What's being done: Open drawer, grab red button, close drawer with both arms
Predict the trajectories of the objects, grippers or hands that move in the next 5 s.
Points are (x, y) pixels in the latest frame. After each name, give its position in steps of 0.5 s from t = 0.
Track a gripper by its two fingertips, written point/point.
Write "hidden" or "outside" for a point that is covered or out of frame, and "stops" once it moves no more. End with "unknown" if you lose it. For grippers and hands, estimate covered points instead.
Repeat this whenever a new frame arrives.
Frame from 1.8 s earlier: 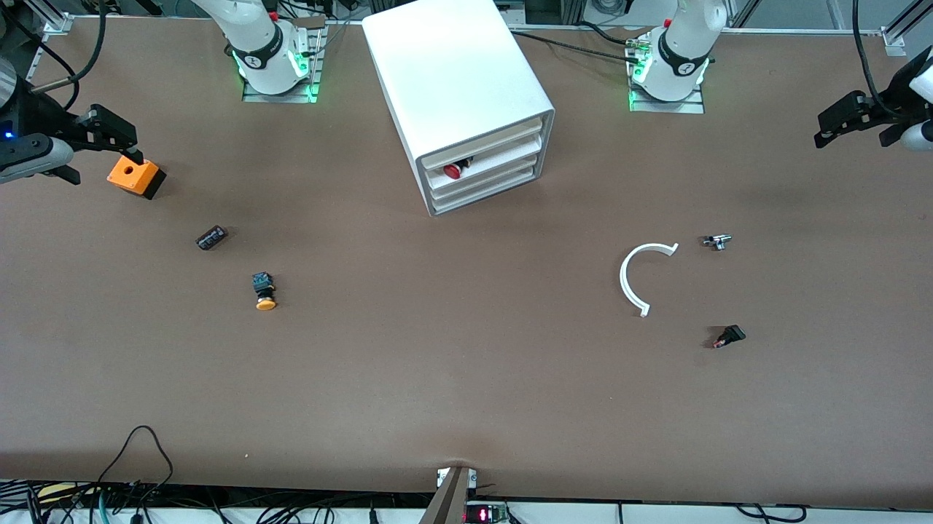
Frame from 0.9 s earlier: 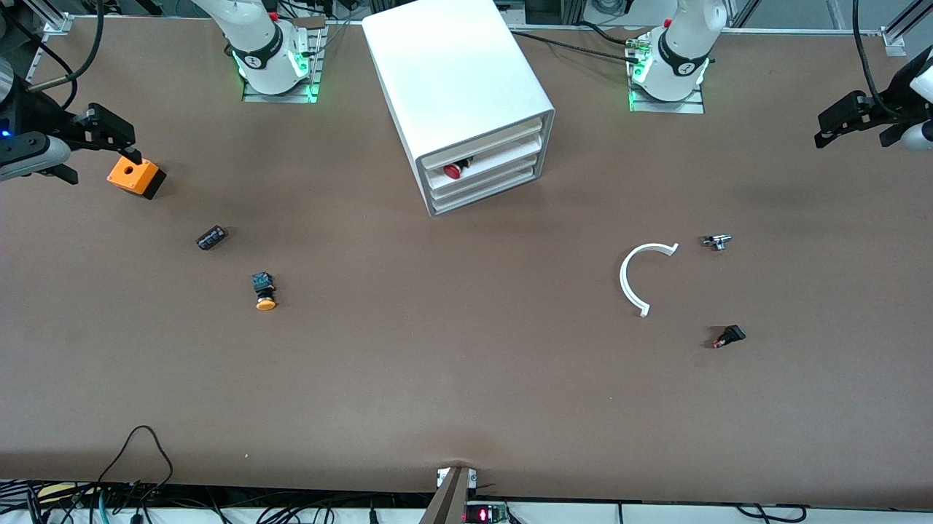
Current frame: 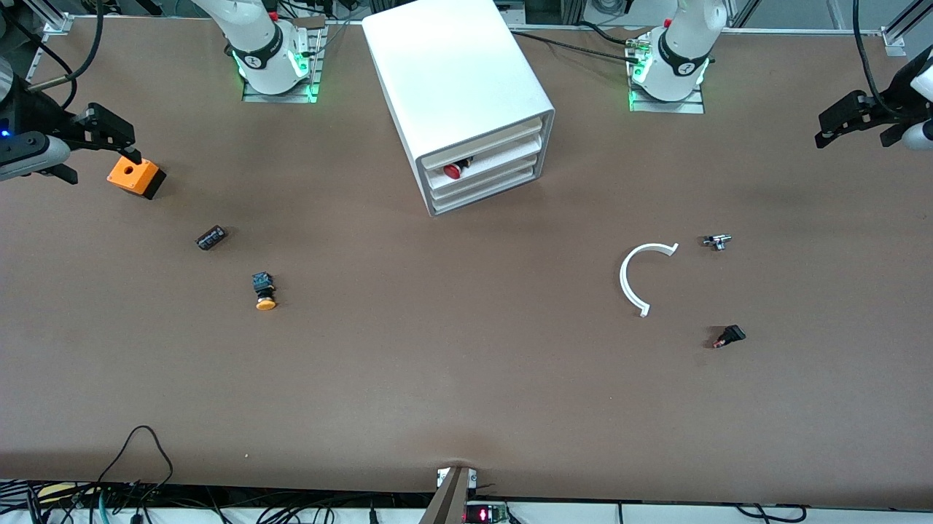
robot's left gripper: (818, 143)/(879, 142) (820, 142)/(881, 141) (773, 151)/(829, 157) (671, 162)/(714, 177) (589, 165)/(622, 183) (532, 173)/(554, 192) (510, 170)/(520, 188) (492, 157)/(498, 171) (486, 152)/(488, 160) (485, 158)/(486, 162) (490, 179)/(491, 182)
robot's right gripper: (78, 178)/(137, 161) (78, 178)/(137, 161) (78, 178)/(137, 161) (81, 181)/(139, 163) (92, 189)/(148, 172) (93, 189)/(149, 172) stops

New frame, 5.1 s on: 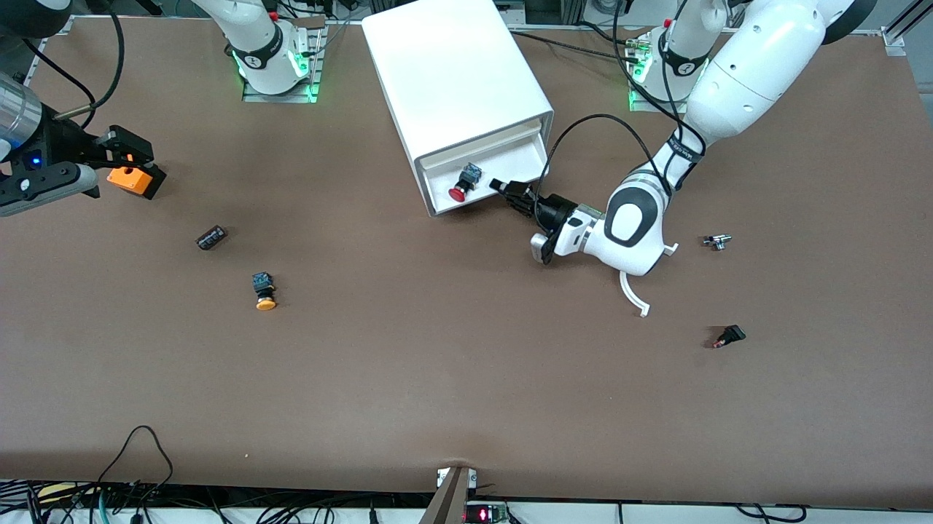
red push button: (465, 182) (468, 192) (479, 207) (482, 208) (491, 206) (497, 204) (497, 204) (497, 204) (497, 204) (493, 206) hidden
white drawer: (484, 164) (486, 171) (491, 179) (493, 179) (501, 178) stops
robot's left gripper: (491, 183)/(492, 185) (491, 196)/(492, 198) (504, 210)/(505, 212) (511, 210)/(520, 212) (555, 196)/(583, 207) (626, 194)/(661, 210) (696, 195)/(740, 211) (698, 196)/(743, 213) (701, 203)/(752, 220) (694, 206)/(745, 223) (650, 214)/(700, 215)
robot's right gripper: (100, 192)/(155, 174) (116, 203)/(168, 184) (144, 224)/(197, 204) (224, 214)/(276, 203) (311, 214)/(361, 213) (381, 205)/(428, 211) (470, 192)/(510, 207) (483, 193)/(520, 213) (486, 191)/(516, 208) (489, 200)/(506, 208) (454, 208)/(473, 215)

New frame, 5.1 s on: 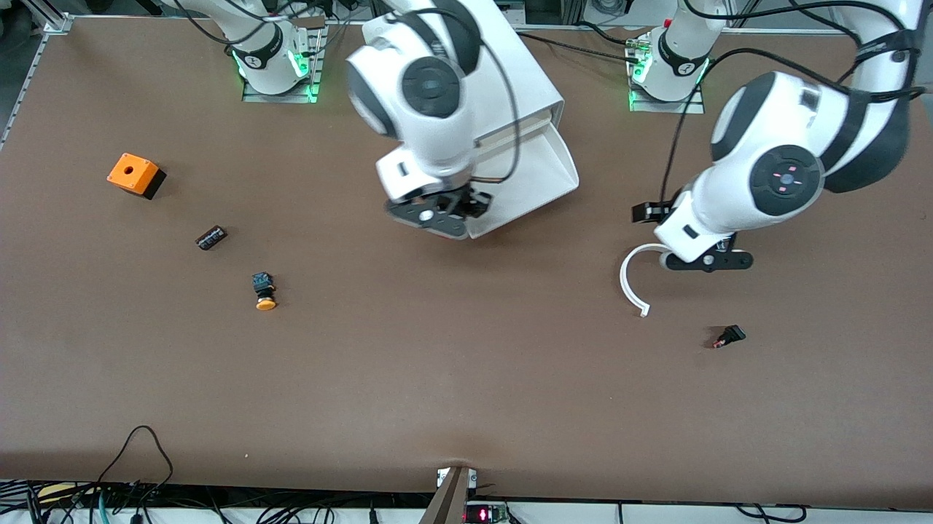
white drawer: (507, 178) (507, 178) (507, 178) (507, 176) (499, 154) (493, 135) stops
robot's left gripper: (641, 218)/(690, 216) (576, 241)/(616, 227) (516, 230)/(552, 213) (509, 227)/(544, 210) (495, 203)/(530, 186) (477, 178)/(511, 161) (476, 177)/(510, 161) (523, 215)/(563, 203) (611, 245)/(655, 243) (713, 238)/(763, 243) (785, 199)/(843, 203)
robot's right gripper: (439, 210)/(459, 216) (325, 237)/(347, 239) (231, 253)/(251, 251) (182, 263)/(200, 259) (188, 275)/(204, 270) (176, 281)/(210, 271) (164, 280)/(203, 268) (134, 244)/(183, 228) (92, 208)/(147, 189) (86, 207)/(141, 186) (70, 206)/(126, 183)

